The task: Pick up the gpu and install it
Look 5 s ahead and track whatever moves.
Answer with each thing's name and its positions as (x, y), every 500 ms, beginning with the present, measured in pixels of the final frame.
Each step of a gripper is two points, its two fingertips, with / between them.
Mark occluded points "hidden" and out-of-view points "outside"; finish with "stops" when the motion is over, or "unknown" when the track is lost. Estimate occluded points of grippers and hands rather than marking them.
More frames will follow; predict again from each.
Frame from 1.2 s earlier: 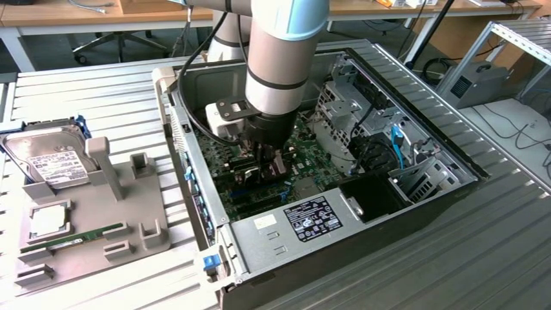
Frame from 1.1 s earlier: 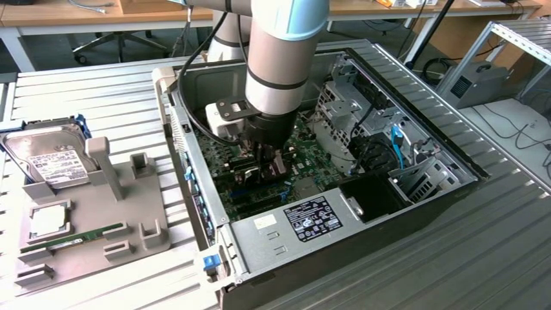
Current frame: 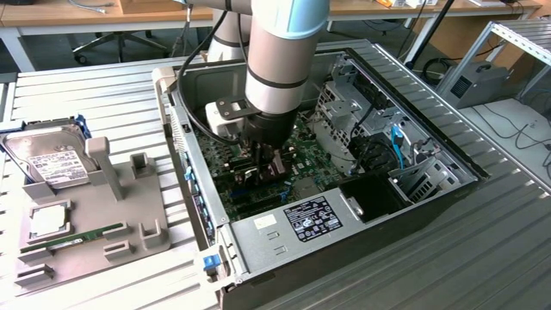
robot gripper: (267, 177)/(259, 165) (267, 172)/(259, 160) (267, 165)/(258, 153) (267, 157)/(258, 145) (268, 149)/(259, 139) (269, 141)/(259, 133) (269, 141)/(259, 133) (269, 141)/(259, 133) (268, 139)/(261, 133) stops

